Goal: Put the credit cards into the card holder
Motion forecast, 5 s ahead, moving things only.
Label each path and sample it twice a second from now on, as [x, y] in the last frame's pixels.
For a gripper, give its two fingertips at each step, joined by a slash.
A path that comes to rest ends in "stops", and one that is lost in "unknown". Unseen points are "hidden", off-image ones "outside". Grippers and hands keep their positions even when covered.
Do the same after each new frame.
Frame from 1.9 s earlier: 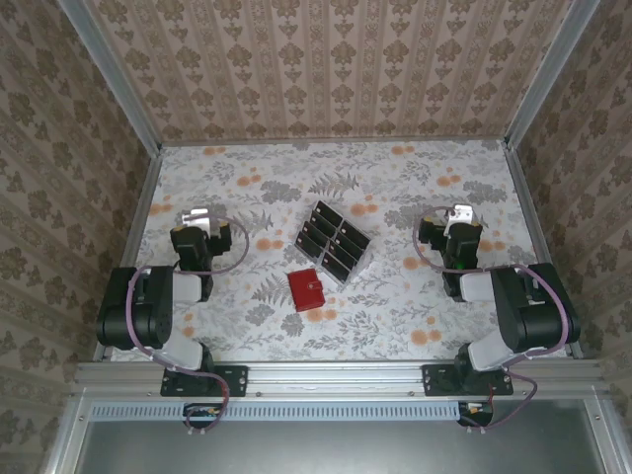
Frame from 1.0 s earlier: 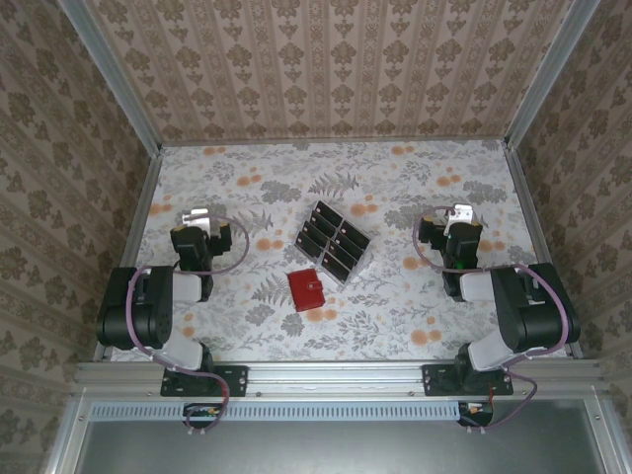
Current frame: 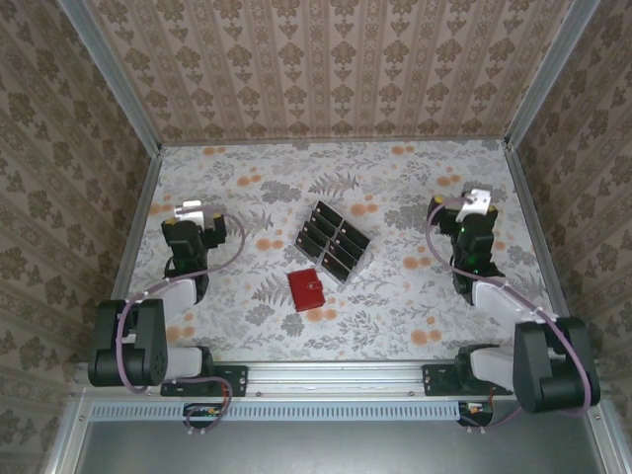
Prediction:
clear stand with black cards: [334, 242] [334, 242] [334, 242] [334, 242] [334, 242] [333, 241] [338, 237] [357, 231] [367, 229] stops
robot's left gripper: [177, 219]/[213, 215] [187, 195]/[224, 190] [219, 231]/[254, 222] [246, 258]/[278, 248] [247, 245]/[278, 235] [253, 242]/[284, 234] [262, 234]/[293, 227] [285, 225]/[316, 220] [300, 216]/[331, 213] [252, 221]/[283, 210] [228, 252]/[258, 237]
robot's right gripper: [440, 199]/[477, 204] [439, 197]/[472, 211] [404, 222]/[434, 229] [361, 249]/[390, 249] [349, 249]/[378, 248] [352, 254]/[382, 253] [360, 246]/[388, 246] [390, 239]/[419, 243] [403, 235]/[433, 241] [364, 251]/[389, 250] [313, 281]/[333, 275]

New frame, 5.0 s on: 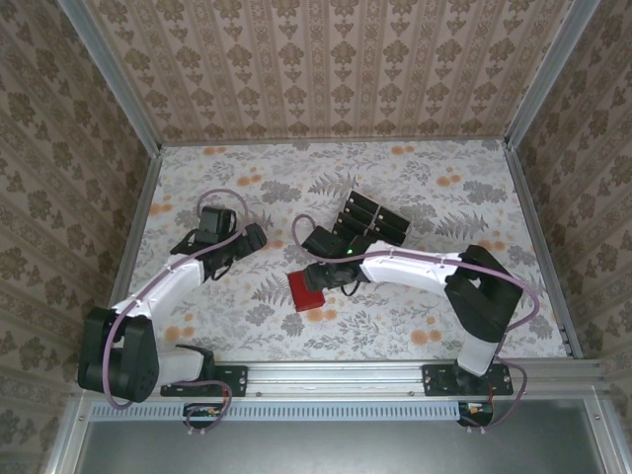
red card holder wallet: [306, 289] [306, 289] [306, 289] [306, 289] [307, 289] [308, 289] [308, 289] [308, 289] [309, 289] [310, 280] [307, 273]
robot's left gripper: [228, 252]/[258, 237] [224, 262]/[253, 246] [224, 263]/[252, 247] [225, 263]/[252, 246] [225, 262]/[253, 245] [226, 261]/[254, 244] [227, 262]/[254, 246] [227, 262]/[255, 246] [228, 263]/[255, 246] [237, 260]/[264, 245] [262, 261]/[285, 246]
robot's right gripper: [313, 281]/[333, 275] [303, 285]/[321, 278] [306, 287]/[321, 281] [310, 284]/[317, 281] [310, 286]/[321, 280] [312, 285]/[321, 280] [309, 286]/[321, 279] [309, 288]/[319, 281] [314, 284]/[316, 283] [316, 275]/[317, 275] [311, 269]/[312, 268]

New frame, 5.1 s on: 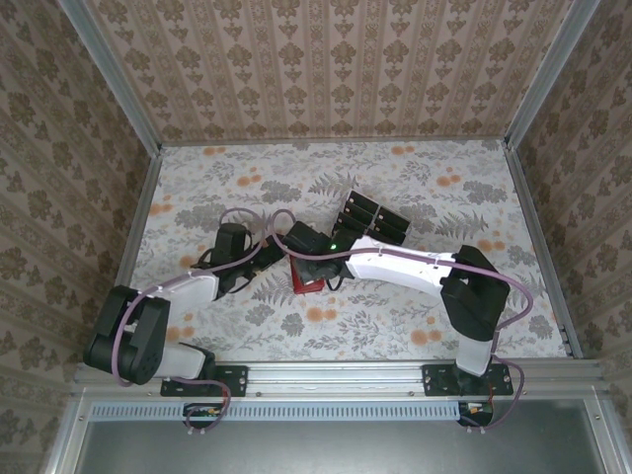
robot's left gripper: [266, 260]/[287, 245] [278, 257]/[294, 243] [291, 256]/[298, 249] [294, 251]/[294, 250] [290, 249]/[290, 249] [289, 250]/[290, 249] [289, 248]/[289, 248] [287, 249]/[291, 247] [271, 253]/[292, 245] [282, 258]/[304, 252] [287, 257]/[309, 252]
robot's right gripper: [310, 266]/[311, 266] [308, 264]/[309, 264] [308, 264]/[309, 264] [319, 265]/[320, 265] [326, 260]/[338, 258] [317, 264]/[335, 262] [316, 268]/[330, 266] [324, 270]/[325, 270] [322, 265]/[323, 265] stops

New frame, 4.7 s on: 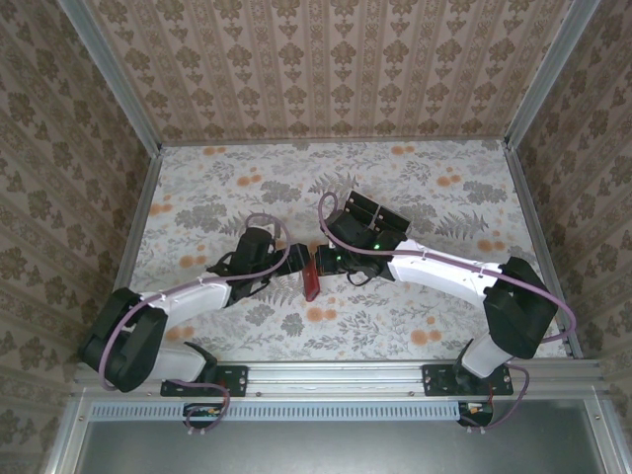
robot's left gripper: [284, 258]/[306, 253] [288, 258]/[310, 253] [288, 262]/[309, 257] [278, 266]/[296, 261] [264, 278]/[281, 274] [264, 267]/[282, 264] [261, 245]/[284, 242] [269, 263]/[293, 263] [260, 277]/[281, 277] [264, 281]/[284, 282] [264, 280]/[284, 281]
robot's right gripper: [319, 262]/[320, 262] [319, 262]/[320, 261] [319, 261]/[320, 261] [330, 269]/[331, 269] [345, 278]/[346, 278] [351, 274]/[351, 274] [348, 274]/[348, 274] [348, 276]/[349, 276] [350, 280]/[353, 280] [346, 277]/[358, 279] [319, 264]/[334, 265]

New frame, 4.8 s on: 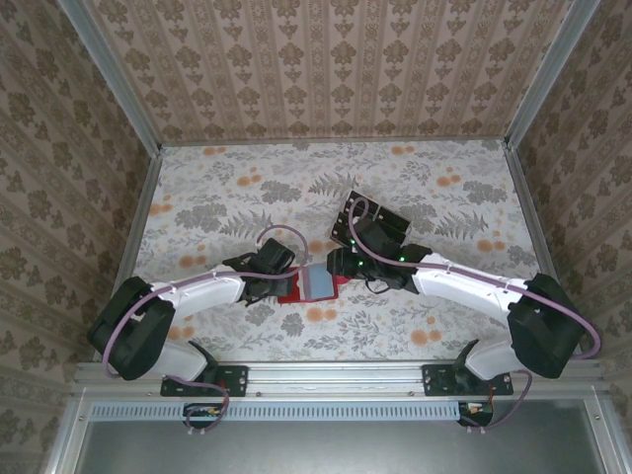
robot's left gripper: [264, 280]/[284, 282] [264, 280]/[284, 281] [264, 280]/[284, 281] [264, 279]/[285, 280] [265, 278]/[285, 279] [265, 278]/[285, 280] [266, 277]/[286, 278] [263, 273]/[285, 273] [275, 281]/[296, 285] [285, 283]/[306, 289] [283, 284]/[304, 289]
robot's right gripper: [330, 263]/[345, 264] [316, 274]/[331, 275] [315, 279]/[330, 279] [307, 277]/[321, 278] [308, 277]/[323, 278] [311, 277]/[328, 277] [303, 276]/[320, 277] stops

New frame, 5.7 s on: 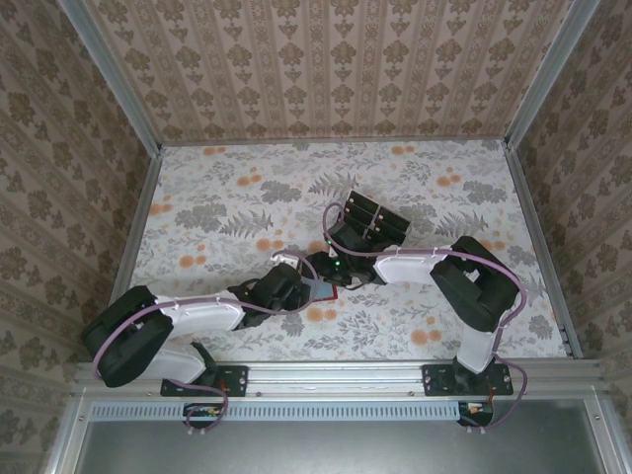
robot's left gripper: [283, 283]/[303, 288] [283, 283]/[303, 288] [276, 275]/[299, 279] [247, 277]/[275, 274] [235, 287]/[265, 284] [239, 279]/[274, 275] [258, 269]/[292, 268] [251, 281]/[286, 281] stops
robot's right gripper: [305, 272]/[321, 276] [306, 271]/[322, 276] [302, 272]/[318, 277] [276, 266]/[293, 269] [274, 275]/[291, 279] [280, 260]/[298, 263] [341, 237]/[359, 235] [365, 247]/[380, 241] [368, 250]/[381, 244] stops

